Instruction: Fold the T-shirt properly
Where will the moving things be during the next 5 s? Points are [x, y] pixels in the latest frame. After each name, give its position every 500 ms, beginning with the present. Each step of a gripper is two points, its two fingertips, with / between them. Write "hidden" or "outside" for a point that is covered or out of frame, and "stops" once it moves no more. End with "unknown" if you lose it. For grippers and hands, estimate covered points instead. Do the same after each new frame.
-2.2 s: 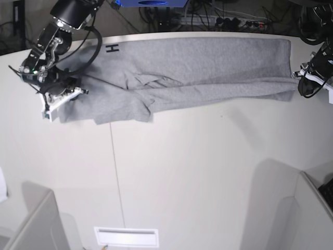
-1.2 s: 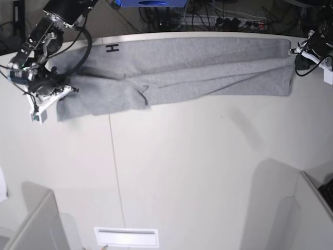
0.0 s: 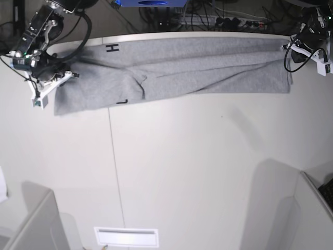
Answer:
grey T-shirt: [164, 70] [164, 69] [164, 70] [163, 70] [163, 74] [162, 78] [160, 83] [159, 94] [157, 106] stops
robot's left gripper: [296, 61]/[294, 61] [307, 58]/[290, 63] [303, 81]/[303, 81] [288, 74]/[288, 74] [280, 92]/[280, 92] [285, 106]/[285, 106] [266, 64]/[266, 64] [266, 97]/[266, 97] [270, 105]/[270, 105] [296, 106]/[294, 108] [290, 93]/[274, 103]
robot's right gripper: [61, 87]/[61, 86] [64, 84]/[58, 82] [84, 96]/[84, 96] [75, 96]/[75, 96] [66, 117]/[66, 117] [66, 121]/[66, 121] [67, 118]/[67, 118] [67, 120]/[67, 120] [57, 128]/[57, 128] [56, 129]/[55, 129] [59, 124]/[59, 124]

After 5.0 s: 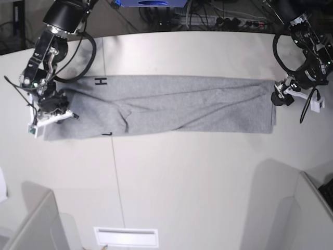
grey T-shirt: [157, 106] [157, 106] [157, 106] [174, 106] [162, 106] [151, 107] [144, 107] [141, 107] stops
robot's left gripper: [290, 93]/[274, 103] [277, 99]/[261, 107] [271, 105]/[270, 105] [288, 109]/[287, 110] [246, 113]/[245, 113] [198, 123]/[196, 123] [171, 119]/[170, 118] [157, 112]/[155, 112] [147, 116]/[146, 115] [147, 116]/[146, 116] [152, 116]/[139, 114]

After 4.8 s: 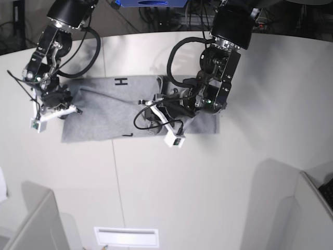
grey T-shirt: [138, 107] [139, 107] [139, 107] [139, 107] [139, 107] [140, 107] [153, 108] [165, 108] [177, 107] [182, 107] [184, 106]
robot's left gripper: [148, 117]/[146, 116] [142, 120]/[125, 118] [262, 118]/[262, 118] [300, 90]/[300, 90] [298, 88]/[298, 88] [249, 100]/[249, 100] [223, 104]/[223, 103] [224, 104]/[224, 104] [224, 103]/[224, 103] [224, 103]/[224, 103] [232, 100]/[231, 100]
robot's right gripper: [62, 120]/[62, 120] [62, 120]/[62, 120] [65, 132]/[57, 119] [66, 125]/[58, 113] [89, 123]/[78, 116] [86, 118]/[84, 117] [114, 136]/[113, 135] [154, 135]/[152, 134] [182, 126]/[180, 126] [193, 121]/[191, 121] [202, 115]/[184, 114]

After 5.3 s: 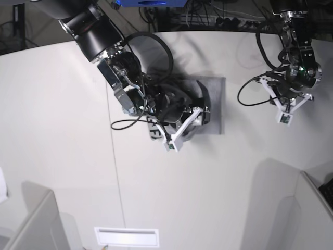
robot's left gripper: [271, 102]/[271, 102] [313, 85]/[313, 85] [312, 84]/[312, 84] [312, 83]/[312, 83] [312, 84]/[312, 84] [315, 84]/[315, 84] outside outside stops
robot's right gripper: [206, 122]/[188, 122] [229, 112]/[211, 115] [217, 128]/[205, 130] [158, 121]/[158, 121] [191, 96]/[191, 96] [210, 106]/[209, 106] [224, 86]/[217, 89] [210, 90]/[199, 94] [213, 79]/[203, 83] [221, 82]/[220, 82] [193, 100]/[193, 101]

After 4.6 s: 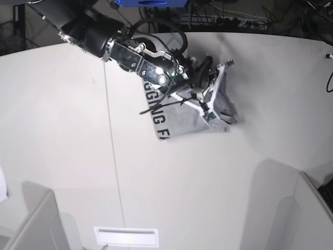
grey T-shirt: [188, 103] [188, 103] [191, 103] [202, 94] [204, 92] [204, 92] [204, 92] [205, 93] [207, 96] [211, 101] [212, 103]
robot's left gripper: outside outside outside outside [296, 83]/[295, 83] [280, 105]/[252, 102] [255, 120]/[233, 122] [243, 125]/[240, 125] [236, 141]/[234, 141] [255, 157]/[242, 159] outside/[332, 95]
robot's right gripper: [216, 88]/[215, 89] [188, 102]/[187, 102] [197, 100]/[197, 100] [228, 90]/[228, 91] [219, 122]/[218, 122] [178, 126]/[177, 126] [168, 113]/[168, 113] [169, 105]/[169, 105] [161, 110]/[161, 110] [169, 119]/[169, 119] [232, 85]/[226, 88]

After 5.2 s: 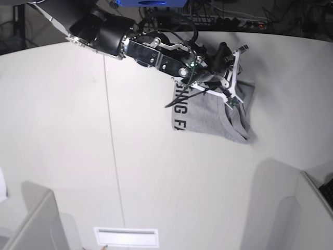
grey T-shirt: [212, 103] [212, 103] [213, 102] [215, 99] [221, 94] [221, 94] [222, 95] [223, 96] [213, 97] [181, 107] [166, 106]
robot's left gripper: outside outside outside outside outside/[321, 76] [276, 118]/[271, 118] [259, 124]/[240, 122] [245, 119]/[221, 116] [212, 120]/[209, 118] [169, 126]/[167, 123] [150, 124]/[149, 120]
robot's right gripper: [239, 75]/[231, 80] [242, 97]/[231, 106] [234, 88]/[224, 95] [244, 89]/[243, 89] [252, 86]/[247, 90] [180, 125]/[179, 125] [171, 112]/[170, 112] [172, 109]/[171, 110] [127, 115]/[126, 115] [86, 100]/[86, 100] [84, 90]/[84, 90]

